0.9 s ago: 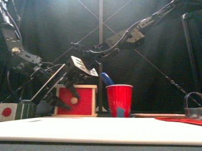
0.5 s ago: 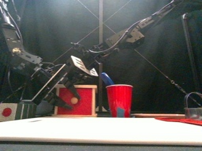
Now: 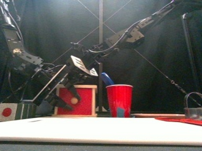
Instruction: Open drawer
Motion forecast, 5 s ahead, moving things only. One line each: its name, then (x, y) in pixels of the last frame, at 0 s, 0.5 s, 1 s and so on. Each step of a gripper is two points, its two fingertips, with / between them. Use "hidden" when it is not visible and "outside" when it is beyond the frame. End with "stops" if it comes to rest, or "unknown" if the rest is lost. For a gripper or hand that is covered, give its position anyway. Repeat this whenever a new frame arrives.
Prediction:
left gripper: (80, 100)/(73, 110) (81, 100)/(74, 109) (81, 98)/(73, 107) (80, 96)/(72, 104) (80, 93)/(73, 103) (80, 93)/(73, 103) (72, 94)/(65, 104) (69, 93)/(63, 102) (73, 93)/(66, 103) (76, 95)/(68, 104) (79, 97)/(71, 106)
right gripper: (65, 86)/(73, 87) (65, 86)/(73, 87) (66, 85)/(74, 87) (68, 85)/(75, 86) (70, 85)/(77, 86) (71, 86)/(78, 87) (70, 86)/(77, 87) (68, 86)/(76, 87) stops

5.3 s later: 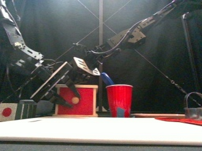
red drawer with wooden knob: (76, 101) (76, 101) (76, 101) (76, 101) (77, 101) (76, 101) (75, 101) (74, 101) (72, 101) (70, 101) (69, 101)
left gripper: (80, 98)/(72, 107) (79, 97)/(71, 107) (79, 96)/(72, 106) (80, 94)/(72, 104) (81, 93)/(73, 103) (81, 95)/(72, 105) (79, 97)/(72, 106) (78, 99)/(72, 106) (76, 100)/(70, 106) (75, 100)/(68, 107) (74, 101)/(66, 108)
right gripper: (68, 86)/(75, 87) (69, 86)/(76, 87) (71, 86)/(78, 87) (73, 87)/(80, 88) stops

